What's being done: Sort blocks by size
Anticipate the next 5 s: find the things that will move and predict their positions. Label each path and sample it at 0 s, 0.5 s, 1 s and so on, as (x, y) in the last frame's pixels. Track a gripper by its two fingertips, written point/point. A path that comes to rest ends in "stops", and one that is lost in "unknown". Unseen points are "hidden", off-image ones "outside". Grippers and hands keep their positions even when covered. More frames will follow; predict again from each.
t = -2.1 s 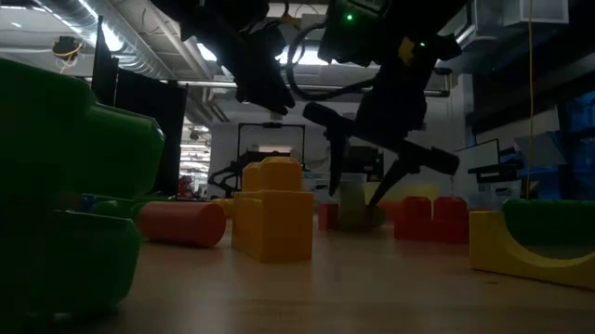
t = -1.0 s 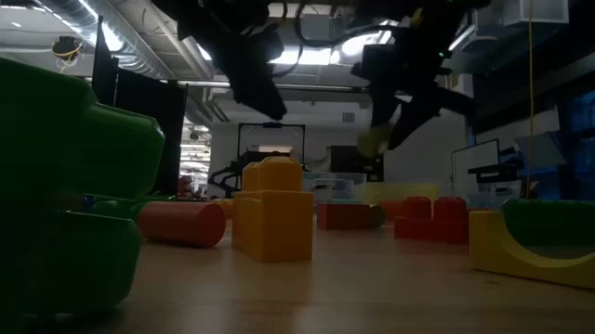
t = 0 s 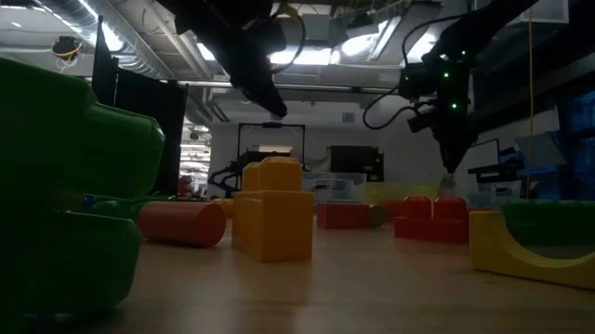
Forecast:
yellow wooden block: hidden hidden hidden hidden hidden (334, 141) (343, 56) (337, 14) hidden hidden hidden
robot's left gripper: (284, 115)/(284, 113) (285, 164)/(283, 165) (281, 200)/(280, 203) (279, 217)/(278, 220) (281, 212)/(282, 212) (338, 159)/(342, 152) (353, 73)/(358, 63) (341, 15)/(344, 3) (337, 3)/outside stops
robot's right gripper: (452, 173)/(449, 166) (448, 172)/(444, 165) (437, 170)/(428, 162) (429, 164)/(418, 154) (413, 135)/(405, 126) (398, 120)/(394, 128) (371, 98)/(366, 110) (325, 45)/(322, 61) (306, 9)/(304, 25) stops

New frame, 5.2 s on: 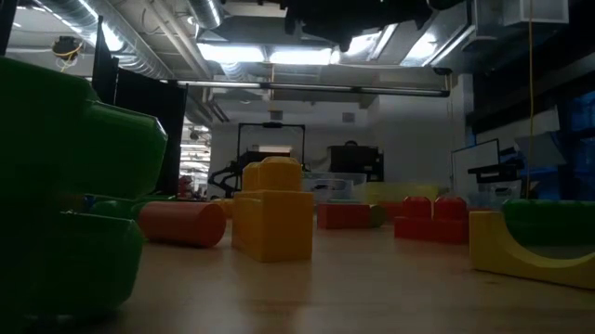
yellow wooden block: hidden (339, 27) (382, 98) (427, 120) hidden hidden hidden hidden hidden hidden hidden
red rectangular block: (344, 216) (344, 216) (344, 216) (344, 216) (344, 216) (344, 216) (344, 216) (344, 216) (347, 210) (369, 142) (390, 64)
yellow cylinder: (366, 215) (366, 215) (366, 215) (366, 215) (366, 215) (366, 215) (366, 215) (368, 215) (374, 215) (378, 214) (379, 213)
robot's left gripper: (339, 5)/outside (321, 14)/outside (305, 44)/(308, 26) (304, 44)/(306, 24) (322, 49)/(320, 27) (334, 113)/(335, 97) (336, 192)/(338, 186) (342, 209)/(342, 208) (337, 217)/(337, 219) (369, 141)/(371, 139) (389, 57)/(393, 52)
robot's right gripper: (305, 17)/(305, 25) (325, 63)/(326, 68) (397, 129)/(399, 131) (454, 145)/(456, 143) (455, 145)/(459, 145) (424, 133)/(427, 138) (410, 122)/(409, 127) (411, 118)/(407, 123) (428, 78)/(422, 82) (431, 40)/(424, 48) (423, 33)/(414, 40)

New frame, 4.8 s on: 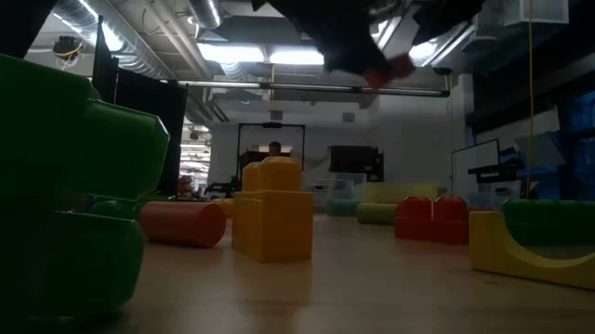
red rectangular block: (389, 71) (392, 54) (389, 59) (386, 65) (389, 61) (392, 56) (398, 61) (420, 95) (440, 138) (452, 169) hidden
yellow cylinder: (379, 213) (379, 213) (372, 214) (364, 215) (344, 218) (323, 220) (299, 223) hidden hidden hidden hidden
robot's left gripper: (384, 77)/(388, 72) (387, 58)/(391, 53) (384, 63)/(388, 58) (380, 69)/(383, 65) (387, 59)/(391, 54) (390, 55)/(394, 50) (390, 55)/(394, 50) (359, 91)/(363, 83) (313, 112)/(309, 102) (297, 129)/(283, 118) (238, 176)/(208, 164)
robot's right gripper: (426, 36)/(416, 43) (420, 36)/(411, 44) (413, 51)/(396, 64) (420, 56)/(402, 69) (411, 43)/(392, 58) (407, 44)/(393, 56) (407, 48)/(398, 55) (422, 86)/(416, 86) (445, 136)/(442, 134) (458, 169)/(457, 167) (454, 175)/(453, 173)

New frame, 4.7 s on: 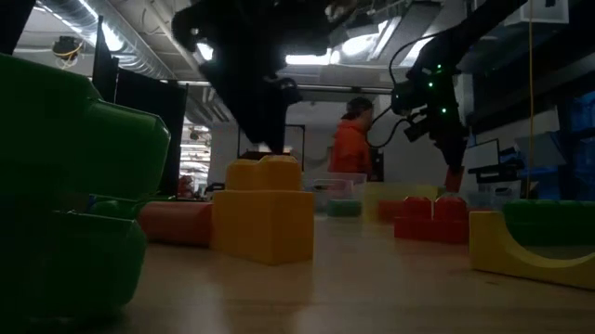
red cylinder: (181, 224) (181, 224) (181, 224) (184, 224) (224, 154) (311, 132) (331, 125) (328, 135) hidden hidden hidden
robot's left gripper: (275, 155)/(256, 146) (216, 182)/(179, 167) (197, 229)/(155, 225) (190, 240)/(167, 239) (221, 170)/(203, 163) (309, 141)/(303, 140) (327, 131)/(331, 131) (323, 143)/(331, 142) (318, 144)/(324, 143) (311, 148)/(315, 147) (312, 147)/(315, 147)
robot's right gripper: (458, 174)/(456, 172) (455, 175)/(454, 172) (457, 175)/(456, 172) (457, 155)/(456, 152) (429, 103)/(430, 110) (421, 81)/(418, 93) (427, 58)/(420, 75) (454, 51)/(447, 70) (471, 105)/(470, 117) (479, 172)/(478, 180) (477, 204)/(476, 209)

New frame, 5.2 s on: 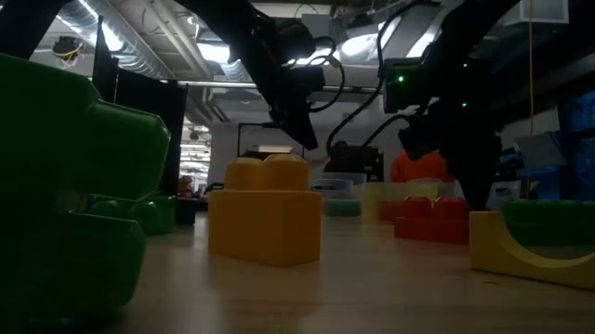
dark red block: hidden hidden hidden (353, 149) (328, 164) hidden hidden hidden hidden hidden hidden
robot's left gripper: (312, 147)/(315, 147) (312, 147)/(315, 147) (286, 112)/(285, 107) (255, 102)/(248, 91) (257, 81)/(243, 63) (270, 135)/(249, 126) (267, 174)/(237, 170) (263, 211)/(232, 214) (268, 240)/(250, 244) (328, 180)/(322, 181) (341, 142)/(343, 142)
robot's right gripper: (477, 215)/(476, 219) (474, 233)/(473, 235) (447, 198)/(445, 199) (349, 150)/(349, 148) (333, 176)/(334, 173) (339, 173)/(343, 166) (347, 112)/(350, 110) (360, 63)/(363, 71) (384, 12)/(382, 28) (440, 21)/(430, 35) (527, 99)/(496, 111)

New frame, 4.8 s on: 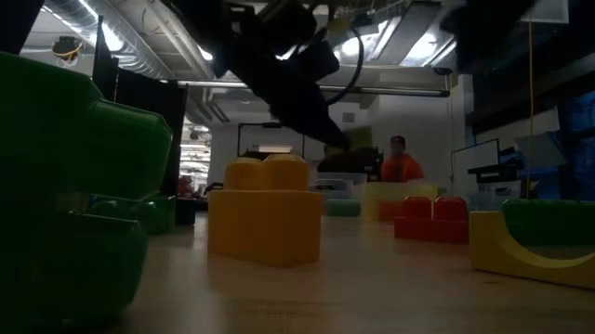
yellow cylinder: (349, 141) (342, 147) (335, 153) (339, 154) (344, 150) hidden hidden hidden hidden hidden hidden
long green studded brick: (556, 223) (556, 223) (556, 223) (556, 223) (553, 222) (502, 191) (447, 151) (411, 125) (395, 119) (392, 115) (390, 113)
robot's left gripper: (348, 148)/(347, 148) (330, 138)/(334, 138) (328, 151)/(335, 152) (334, 146)/(342, 146) (339, 144)/(347, 145) (361, 131)/(368, 130) (372, 106)/(376, 94) (372, 105)/(377, 95) (364, 115)/(370, 105) (365, 114)/(368, 108) (347, 98)/(348, 90)
robot's right gripper: (485, 59)/(464, 72) (560, 153)/(519, 160) (587, 192)/(540, 199) outside/(555, 219) outside/(561, 240) (562, 217)/(539, 216) (487, 182)/(472, 179) (444, 157)/(434, 157) (424, 144)/(416, 144) (423, 142)/(414, 143) (430, 140)/(415, 143)

